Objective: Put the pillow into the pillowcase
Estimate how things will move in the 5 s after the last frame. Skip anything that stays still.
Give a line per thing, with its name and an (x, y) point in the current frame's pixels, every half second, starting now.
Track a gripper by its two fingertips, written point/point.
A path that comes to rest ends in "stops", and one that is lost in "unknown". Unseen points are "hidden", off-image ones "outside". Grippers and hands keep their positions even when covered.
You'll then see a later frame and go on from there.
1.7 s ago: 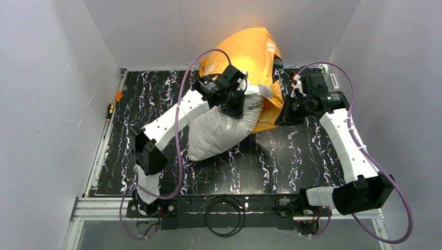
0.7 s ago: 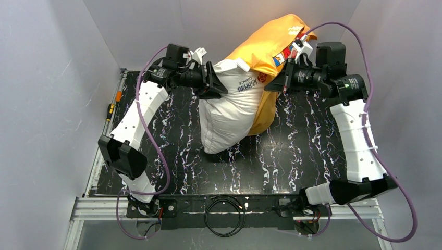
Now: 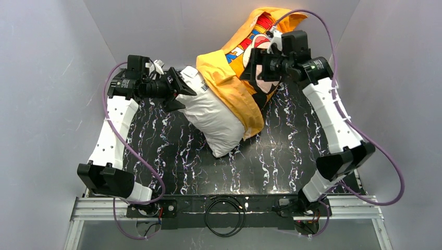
white pillow: (233, 93) (231, 92) (228, 96) (225, 105) (225, 107) (225, 106) (224, 105) (227, 103) (232, 106) (229, 116) (228, 117)
orange Mickey Mouse pillowcase: (249, 64) (244, 67) (241, 74) (240, 89) (240, 94) (240, 95) (240, 94) (240, 95) (241, 102) (242, 113) (237, 114)
robot's left gripper: (185, 104)/(194, 95) (184, 118)/(193, 107) (189, 113)/(197, 105) (155, 124)/(167, 113) (170, 138)/(178, 125) (191, 140)/(191, 139) (192, 136)/(192, 136) (191, 123)/(191, 123) (194, 125)/(196, 122) (154, 108)/(164, 100) (191, 91)/(205, 91)
robot's right gripper: (240, 77)/(257, 77) (245, 109)/(246, 109) (203, 112)/(203, 112) (185, 104)/(197, 102) (211, 140)/(224, 134) (195, 139)/(195, 139) (208, 139)/(222, 130) (196, 127)/(196, 127) (175, 133)/(182, 131) (200, 108)/(213, 107) (218, 113)/(232, 114)

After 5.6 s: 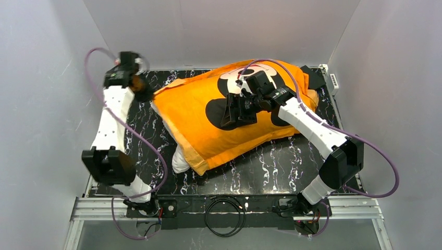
white pillow: (227, 117) (217, 119) stops
orange Mickey Mouse pillowcase: (231, 115) (220, 116) (221, 115) (222, 116) (221, 117) (220, 120) stops
robot's left gripper: (152, 97)/(152, 97) (140, 134)/(145, 121) (145, 130)/(149, 116) (147, 134)/(151, 120) (147, 135)/(152, 122) (147, 136)/(152, 123) (161, 142)/(163, 137) (154, 142)/(154, 142) (148, 159)/(158, 142) (157, 163)/(160, 146) (161, 161)/(161, 145)
robot's right gripper: (222, 124)/(237, 125) (223, 126)/(238, 126) (198, 168)/(207, 158) (162, 191)/(167, 181) (179, 160)/(188, 150) (154, 192)/(159, 181) (215, 94)/(229, 92) (226, 98)/(242, 96) (227, 100)/(244, 94) (173, 149)/(186, 134) (166, 154)/(177, 139)

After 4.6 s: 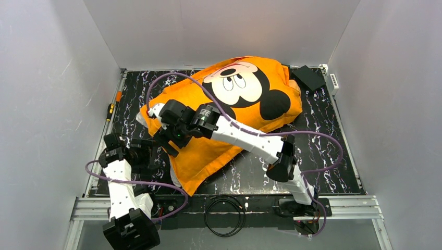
white pillow: (218, 119) (218, 119) (219, 117) (227, 117) (248, 124) (257, 136) (258, 139) (263, 134) (265, 115) (263, 114) (259, 119)
orange Mickey Mouse pillowcase: (219, 121) (219, 120) (224, 115) (236, 111) (255, 123) (265, 138) (265, 139) (267, 135) (267, 113) (265, 112) (263, 117)
robot's left gripper: (159, 164)/(161, 146) (161, 160)/(161, 144) (160, 151)/(160, 136) (189, 121)/(189, 120) (214, 104)/(214, 104) (181, 124)/(190, 112) (168, 158)/(179, 144) (215, 126)/(215, 126) (223, 125)/(224, 125) (179, 152)/(194, 142) (177, 154)/(192, 144)
robot's right gripper: (169, 152)/(181, 137) (169, 154)/(177, 142) (173, 126)/(173, 126) (162, 119)/(162, 119) (163, 111)/(163, 111) (170, 119)/(170, 119) (172, 115)/(172, 115) (165, 97)/(165, 97) (167, 91)/(167, 91) (176, 107)/(176, 107) (171, 104)/(182, 112)

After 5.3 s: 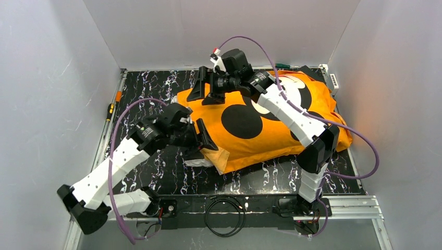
white pillow: (257, 122) (256, 124) (256, 124) (256, 124) (256, 124) (256, 123) (254, 124) (254, 124) (247, 124) (239, 124) (233, 122)
orange Mickey Mouse pillowcase: (262, 121) (260, 122) (260, 123) (260, 123) (260, 123) (259, 122) (257, 124) (255, 124) (249, 125) (240, 125) (235, 122)
robot's left gripper: (206, 155)/(217, 149) (219, 145)/(235, 142) (177, 174)/(177, 174) (172, 158)/(187, 153) (171, 127)/(182, 117) (153, 121)/(162, 108) (182, 90)/(191, 81) (174, 109)/(186, 100) (174, 103)/(174, 103) (154, 103)/(154, 103) (136, 96)/(143, 91)
robot's right gripper: (188, 99)/(202, 103) (223, 110)/(238, 114) (225, 112)/(240, 116) (218, 138)/(228, 134) (199, 167)/(208, 160) (159, 182)/(165, 176) (198, 140)/(208, 138) (236, 97)/(249, 99) (245, 91)/(261, 93) (261, 93)/(280, 96) (277, 92)/(297, 96)

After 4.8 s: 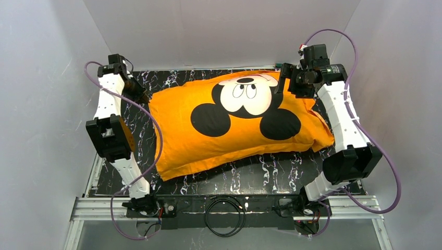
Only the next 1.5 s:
robot's left gripper: (146, 102)/(146, 102) (124, 87)/(141, 76) (134, 119)/(152, 113) (152, 133)/(170, 132)
robot's right gripper: (275, 92)/(295, 96) (290, 100)/(311, 106) (301, 124)/(321, 130) (300, 122)/(318, 130)

